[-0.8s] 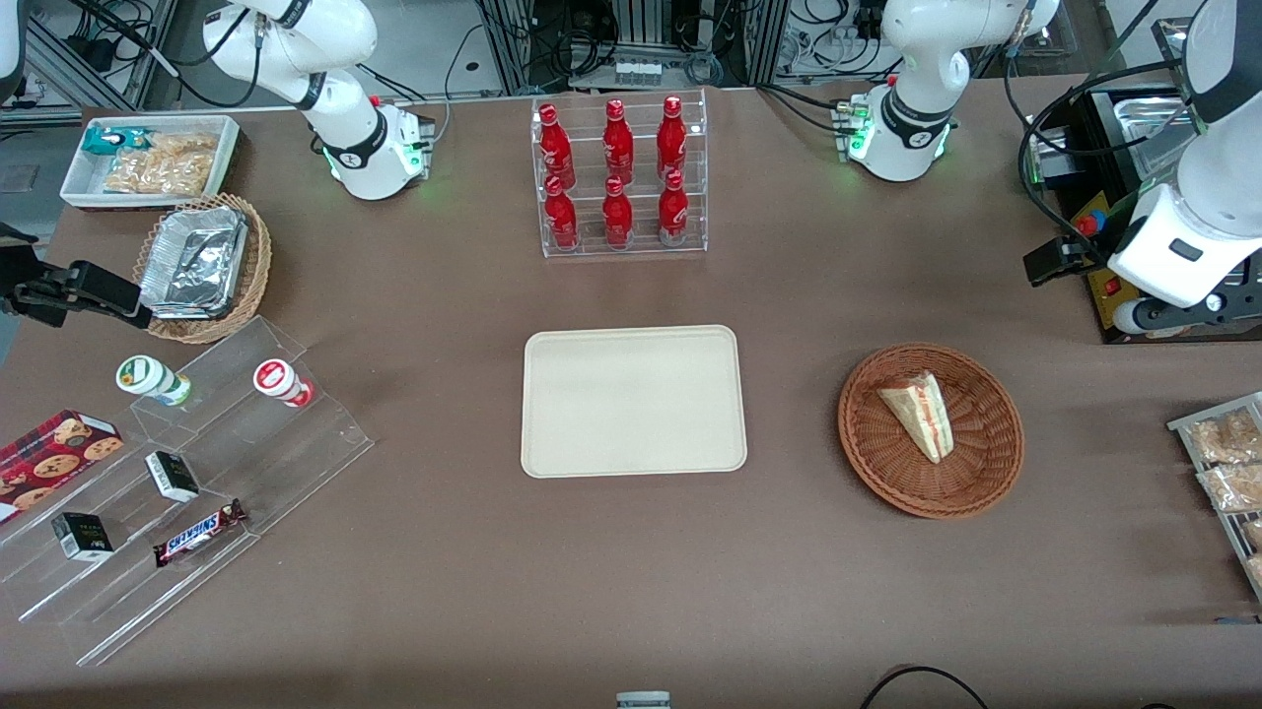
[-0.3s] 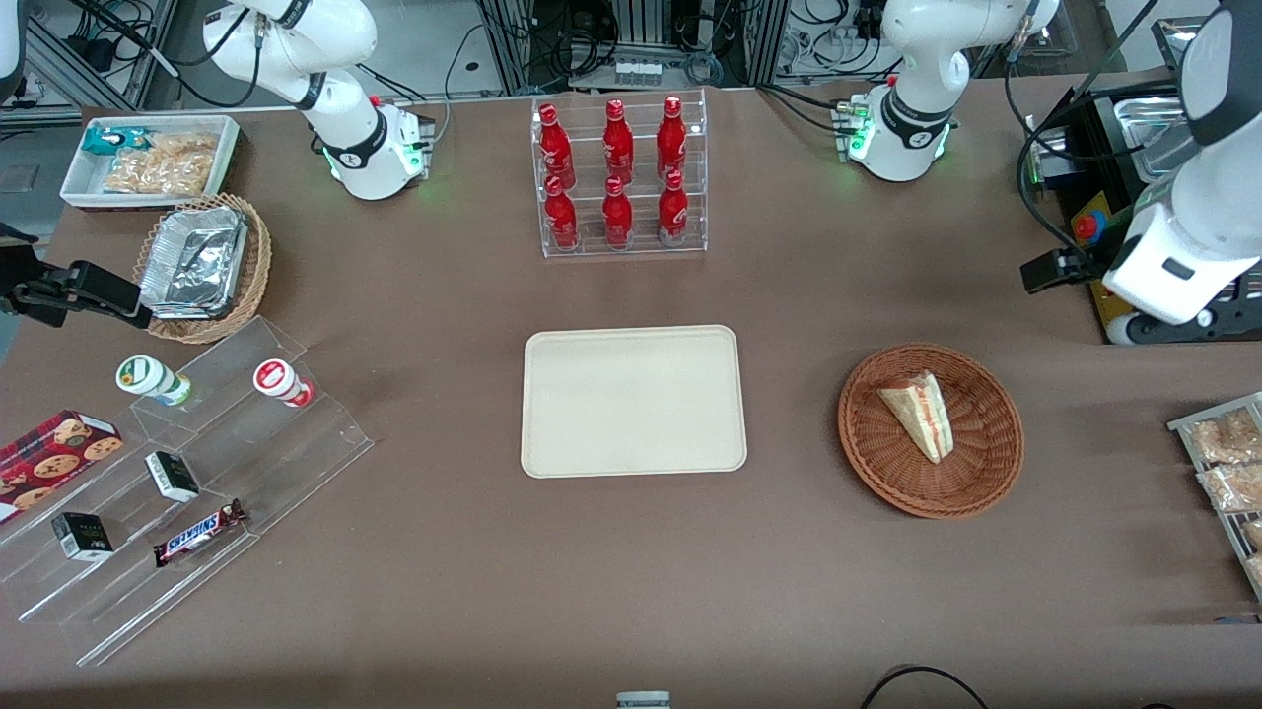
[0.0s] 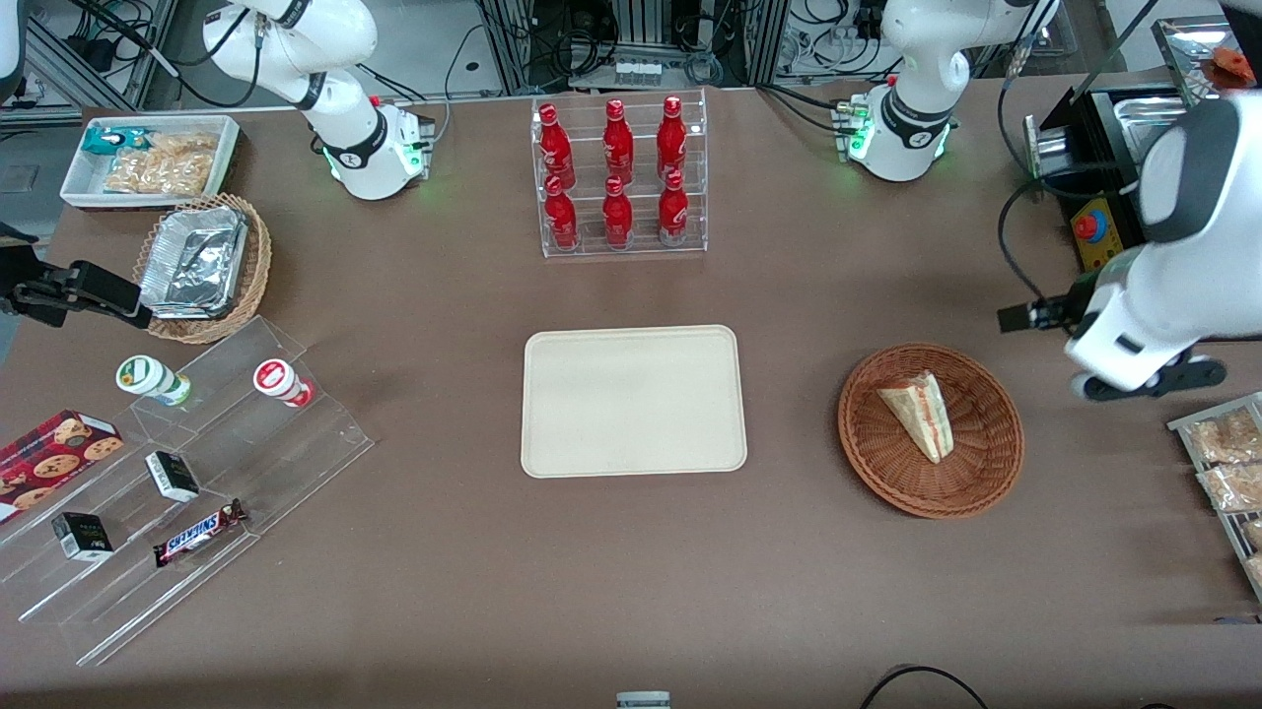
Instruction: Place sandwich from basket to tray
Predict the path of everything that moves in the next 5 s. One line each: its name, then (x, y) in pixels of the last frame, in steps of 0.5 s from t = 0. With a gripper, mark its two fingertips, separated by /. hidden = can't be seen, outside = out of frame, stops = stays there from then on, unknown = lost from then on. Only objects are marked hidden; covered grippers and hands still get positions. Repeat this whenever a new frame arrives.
triangular sandwich: (919, 416) (919, 416) (919, 416) (918, 417) (917, 418) (891, 438) (781, 427) (706, 412) (678, 406) (650, 401) (645, 400)
gripper: (1008, 324)/(1081, 311) (952, 385)/(1010, 367) (913, 414)/(961, 387) (892, 416)/(934, 388) (901, 411)/(922, 398) (901, 429)/(909, 424) (781, 407)/(790, 405) (668, 382)/(678, 381) (646, 383)/(658, 382) (635, 384)/(659, 382) (618, 401)/(672, 395)

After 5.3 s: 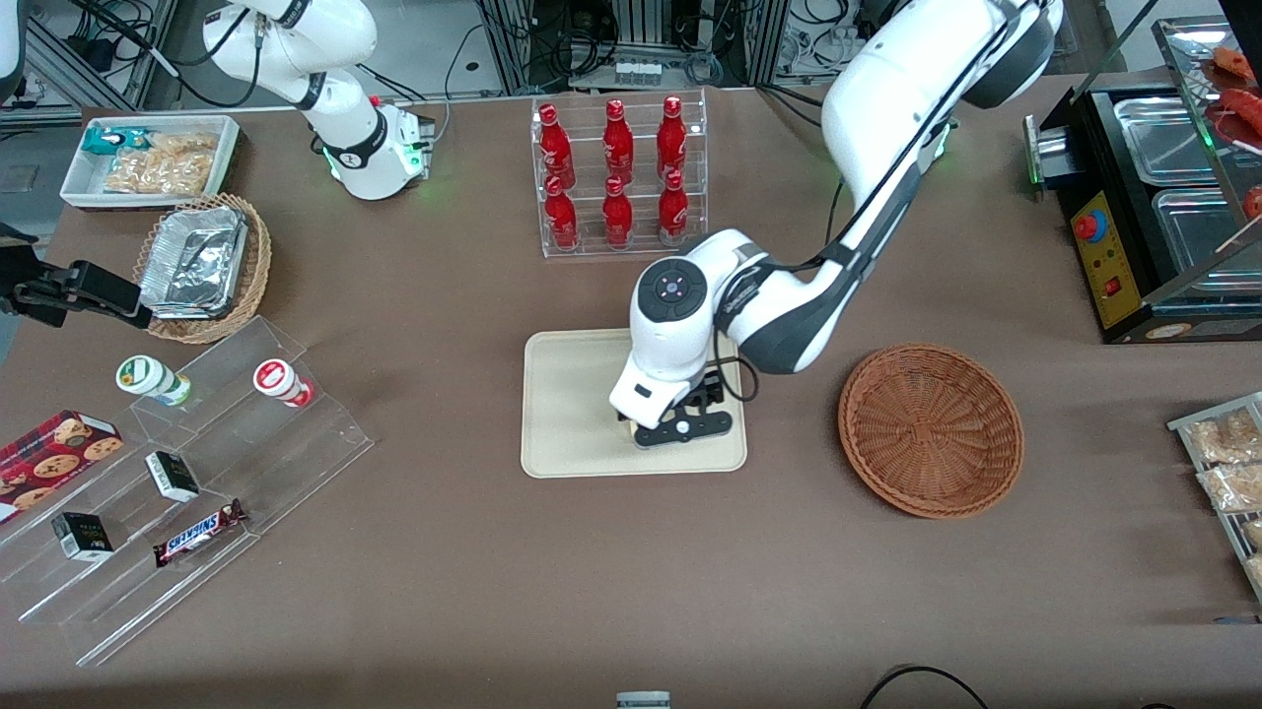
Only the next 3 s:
gripper: (643, 422)/(700, 411) (788, 433)/(852, 414) (962, 361)/(1037, 345) (1011, 291)/(1092, 269) (1026, 271)/(1107, 256) (1043, 249)/(1123, 227) (1039, 241)/(1120, 223)

